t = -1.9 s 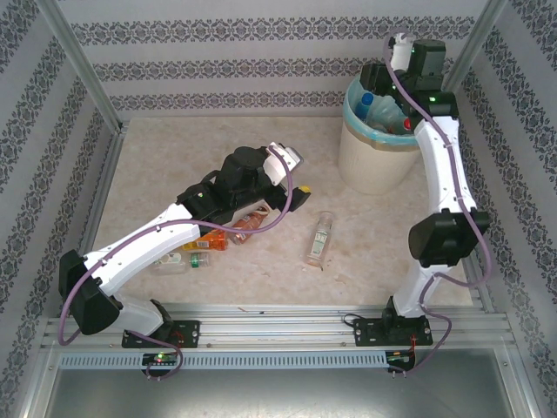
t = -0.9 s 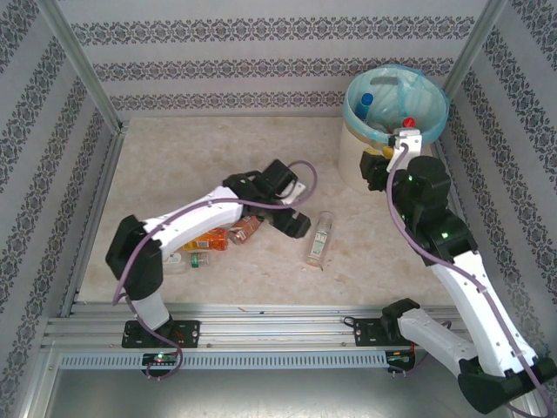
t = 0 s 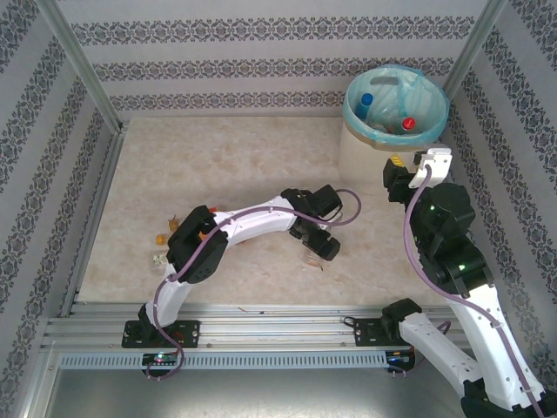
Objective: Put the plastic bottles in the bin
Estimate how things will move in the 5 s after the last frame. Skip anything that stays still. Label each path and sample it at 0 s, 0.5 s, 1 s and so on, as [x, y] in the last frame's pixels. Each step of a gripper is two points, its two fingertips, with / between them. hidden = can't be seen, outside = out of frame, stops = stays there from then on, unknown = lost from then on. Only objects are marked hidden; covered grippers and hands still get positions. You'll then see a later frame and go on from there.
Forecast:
clear square bottle with white cap: [319, 239] [313, 231] [308, 204] [304, 175] [302, 177] [300, 177] [299, 177] [341, 116] [365, 115] [379, 116] [379, 118]
robot's left gripper: [308, 239]/[329, 254] [306, 242]/[318, 253] [296, 198]/[308, 211] [292, 182]/[303, 199] [293, 184]/[302, 202] [292, 180]/[302, 199] [287, 169]/[305, 200] [279, 157]/[304, 190] stops
robot's right gripper: [394, 156]/[414, 156] [397, 157]/[418, 158] [368, 149]/[387, 146] [326, 151]/[338, 141] [315, 158]/[324, 145] [304, 160]/[313, 143] [304, 159]/[308, 149] [339, 99]/[353, 93] [374, 65]/[389, 62] [375, 85]/[390, 83] [374, 79]/[388, 77]

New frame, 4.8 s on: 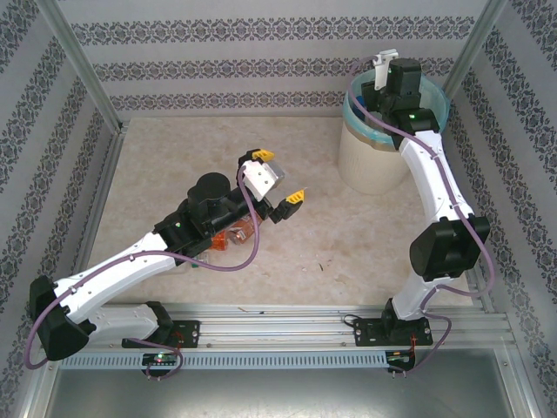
brown coffee bottle: [249, 224] [249, 224] [249, 224] [249, 224] [249, 224] [249, 224] [249, 224] [249, 224] [249, 225] [255, 188] [256, 176]
robot's left gripper: [275, 157]/[301, 190] [275, 159]/[301, 191] [273, 160]/[299, 193] [265, 162]/[293, 192] [249, 154]/[280, 179] [238, 182]/[265, 197] [239, 209]/[261, 221] [239, 221]/[258, 231] [238, 227]/[254, 236] [242, 207]/[256, 217] [246, 182]/[259, 200]
robot's right gripper: [371, 86]/[384, 83] [376, 68]/[390, 66] [365, 81]/[384, 79] [371, 85]/[377, 85] [369, 83]/[378, 84] [334, 82]/[354, 78] [326, 139]/[346, 132] [348, 131]/[372, 125] [347, 131]/[370, 125] [343, 131]/[366, 123] [273, 156]/[282, 140]

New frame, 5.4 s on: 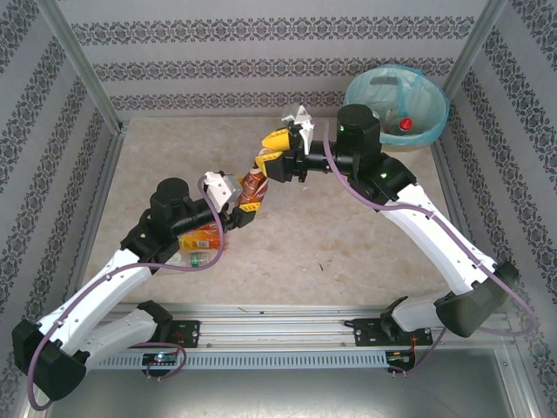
brown coffee bottle: [254, 180] [252, 181] [249, 179] [265, 158] [326, 109] [390, 103] [386, 110] [381, 78] hidden hidden hidden
robot's left gripper: [248, 184]/[259, 203] [245, 184]/[257, 203] [241, 181]/[255, 201] [220, 169]/[248, 197] [235, 162]/[260, 191] [244, 170]/[266, 199] [244, 171]/[266, 200] stops
robot's right gripper: [256, 161]/[263, 145] [254, 166]/[259, 151] [247, 161]/[249, 152] [254, 139]/[259, 132] [336, 70]/[348, 66] [388, 77]/[399, 77] [383, 88]/[393, 88] [386, 45]/[397, 44] [374, 57]/[392, 54] [382, 61]/[393, 59] [395, 66]/[413, 63]

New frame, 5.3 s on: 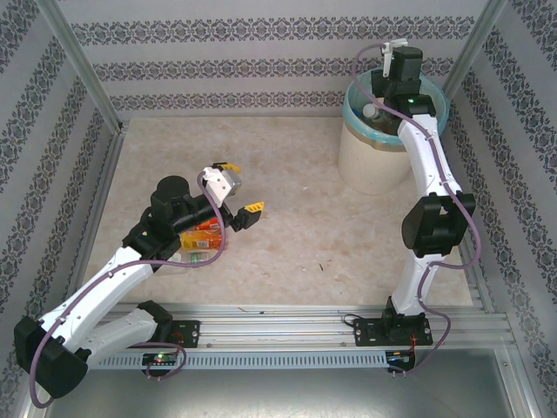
clear bottle with green neck label: [178, 262] [178, 262] [178, 262] [178, 262] [178, 262] [178, 265] [181, 264] [185, 262] [201, 248] [221, 231] [224, 223]
robot's left gripper: [241, 172]/[263, 202] [241, 172]/[263, 202] [229, 164]/[256, 188] [195, 196]/[222, 215] [178, 252]/[193, 279] [171, 249]/[186, 274] [177, 257]/[188, 274] [182, 258]/[191, 270] [202, 244]/[211, 256] [225, 222]/[231, 235] [231, 215]/[237, 230]
robot's right gripper: [383, 74]/[402, 72] [385, 91]/[398, 91] [381, 89]/[397, 93] [365, 66]/[389, 65] [337, 94]/[359, 88] [335, 97]/[356, 90] [331, 100]/[351, 93] [331, 103]/[350, 96] [300, 135]/[314, 126] [254, 190]/[260, 176] [235, 212]/[237, 196]

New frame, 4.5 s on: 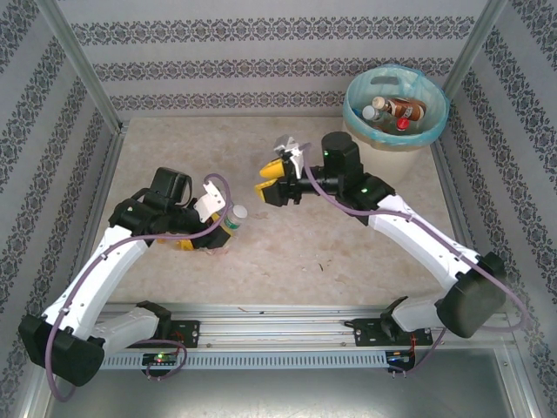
clear bottle with green neck label: [221, 231] [224, 223] [273, 175] [323, 126] [360, 102] [378, 113] [381, 116] [374, 103] [361, 92] [357, 101] [359, 105]
robot's left gripper: [224, 222]/[231, 235] [231, 216]/[236, 230] [231, 213]/[237, 228] [224, 172]/[243, 205] [237, 156]/[256, 187] [237, 169]/[255, 200] [235, 170]/[253, 201] stops
robot's right gripper: [255, 189]/[261, 175] [235, 212]/[237, 196] [231, 213]/[233, 203] [257, 156]/[265, 146] [381, 70]/[398, 67] [382, 96]/[396, 96] [378, 94]/[391, 94] [367, 76]/[382, 73] [360, 53]/[374, 49] [353, 73]/[366, 68] [358, 86]/[370, 81]

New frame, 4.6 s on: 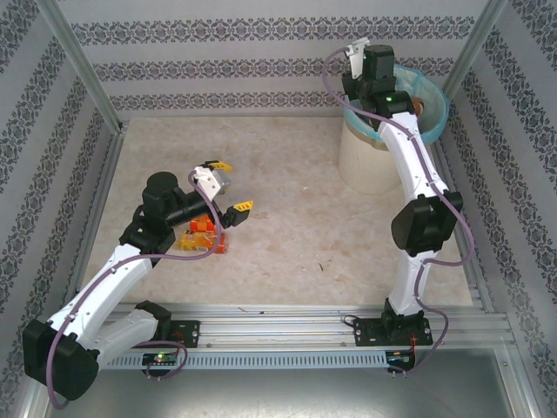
clear bottle with green neck label: [357, 104] [360, 106] [363, 108] [365, 108] [364, 105] [365, 103] [366, 101] [368, 98] stops
robot's left gripper: [233, 170]/[252, 201] [233, 172]/[252, 202] [234, 171]/[253, 202] [234, 171]/[253, 202] [235, 172]/[254, 202] [231, 170]/[252, 199] [199, 153]/[231, 172] [175, 218]/[204, 209] [183, 259]/[202, 234] [185, 253]/[201, 232] [185, 254]/[202, 233]
robot's right gripper: [354, 76]/[366, 71] [358, 86]/[370, 81] [367, 69]/[380, 63] [357, 91]/[374, 82] [355, 92]/[373, 85] [361, 103]/[373, 101] [358, 89]/[378, 88] [302, 120]/[322, 111] [305, 131]/[324, 122] [306, 134]/[326, 126] [306, 135]/[325, 127]

